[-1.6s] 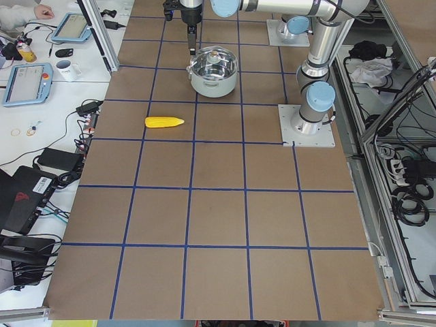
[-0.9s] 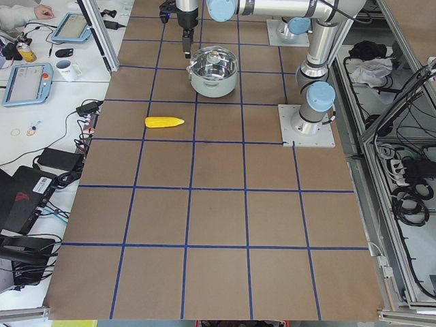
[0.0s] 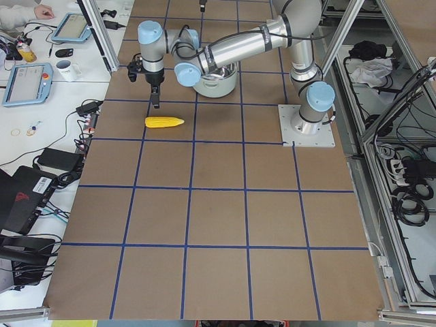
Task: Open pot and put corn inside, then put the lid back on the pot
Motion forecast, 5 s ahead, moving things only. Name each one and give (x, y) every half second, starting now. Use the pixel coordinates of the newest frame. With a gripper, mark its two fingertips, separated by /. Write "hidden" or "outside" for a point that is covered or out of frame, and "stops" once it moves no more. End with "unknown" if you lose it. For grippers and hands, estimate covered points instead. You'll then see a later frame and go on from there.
yellow corn cob: (163, 122) (163, 122) (163, 122) (163, 122) (163, 118) (162, 114) (162, 106) (175, 71) (192, 61) (207, 55) (211, 58)
glass pot lid: (214, 61) (214, 61) (214, 61) (214, 61) (212, 55) (211, 50) (210, 38) (215, 1) hidden hidden hidden
robot's left gripper: (158, 108)/(158, 93) (155, 127)/(153, 113) (156, 130)/(154, 117) (156, 130)/(156, 116) (155, 130)/(155, 117) (154, 126)/(153, 119) (153, 112)/(152, 105) (165, 78)/(164, 72) (186, 57)/(187, 52) (197, 60)/(198, 55) (203, 64)/(203, 60)
robot's right gripper: (202, 11)/(204, 2) (203, 48)/(206, 37) (207, 62)/(210, 51) (209, 61)/(211, 53) (211, 60)/(213, 54) (210, 57)/(211, 51) (206, 32)/(207, 27) outside outside stops

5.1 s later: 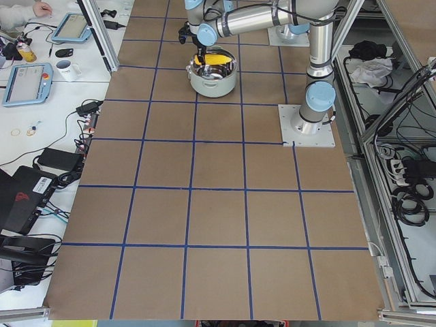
yellow corn cob: (213, 59) (212, 64) (212, 68) stops
robot's left gripper: (203, 65)/(204, 61) (204, 69)/(206, 59) (201, 64)/(203, 53) (188, 58)/(190, 45) (188, 64)/(188, 51) (190, 60)/(190, 48) (192, 56)/(192, 43) stops
robot's right gripper: outside outside outside outside outside (210, 32)/(212, 26) (208, 50)/(211, 45) (210, 55)/(212, 49) (211, 57)/(213, 51) stops

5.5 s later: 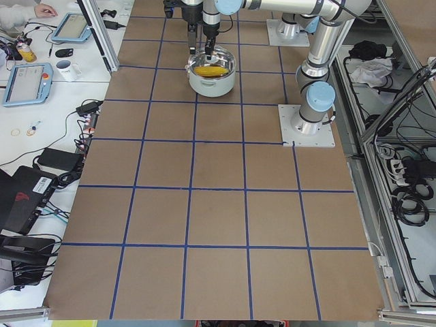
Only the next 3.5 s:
robot's right gripper: (208, 59)/(210, 53) (207, 58)/(210, 50) (206, 32)/(209, 22) outside outside outside stops

